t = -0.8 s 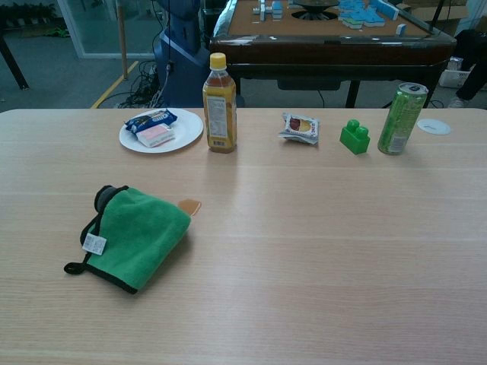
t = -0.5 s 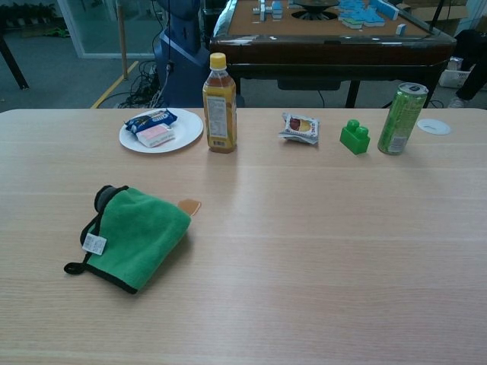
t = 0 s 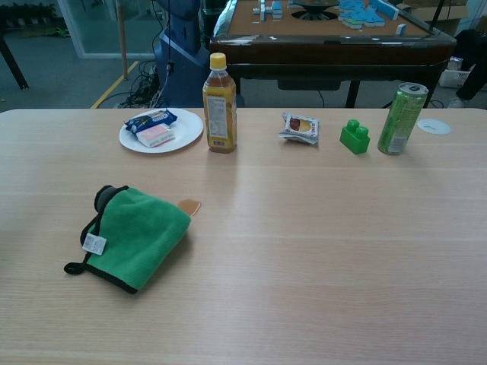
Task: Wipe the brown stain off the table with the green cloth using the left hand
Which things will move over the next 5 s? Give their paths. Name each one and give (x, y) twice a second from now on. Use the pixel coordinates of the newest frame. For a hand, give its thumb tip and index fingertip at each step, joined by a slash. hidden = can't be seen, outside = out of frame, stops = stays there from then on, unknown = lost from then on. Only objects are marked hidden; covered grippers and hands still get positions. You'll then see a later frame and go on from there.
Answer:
green cloth: (132, 236) (132, 236) (132, 236) (131, 237) (138, 196) (166, 174) (182, 188) (182, 208) (176, 220) (185, 206) (183, 196)
left robot hand: outside (52, 202)/(106, 139) (103, 221)/(155, 171) (126, 228)/(153, 201) (137, 188)/(143, 167) (165, 167)/(165, 143) (182, 197)/(182, 174) (179, 233)/(182, 208) (172, 248)/(175, 222) (184, 230)/(186, 207) (182, 220)/(183, 198)

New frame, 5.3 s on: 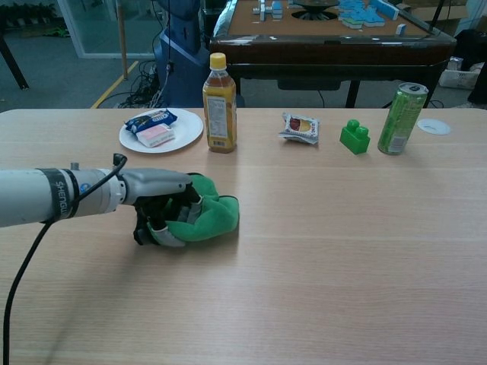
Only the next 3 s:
green cloth: (189, 212) (167, 231) (97, 233) (87, 249) (84, 264) stops
left robot hand: (184, 244)/(190, 223) (146, 255)/(155, 232) (81, 223)/(94, 204) (66, 229)/(99, 199) (74, 193)/(121, 126) (39, 170)/(76, 96) outside

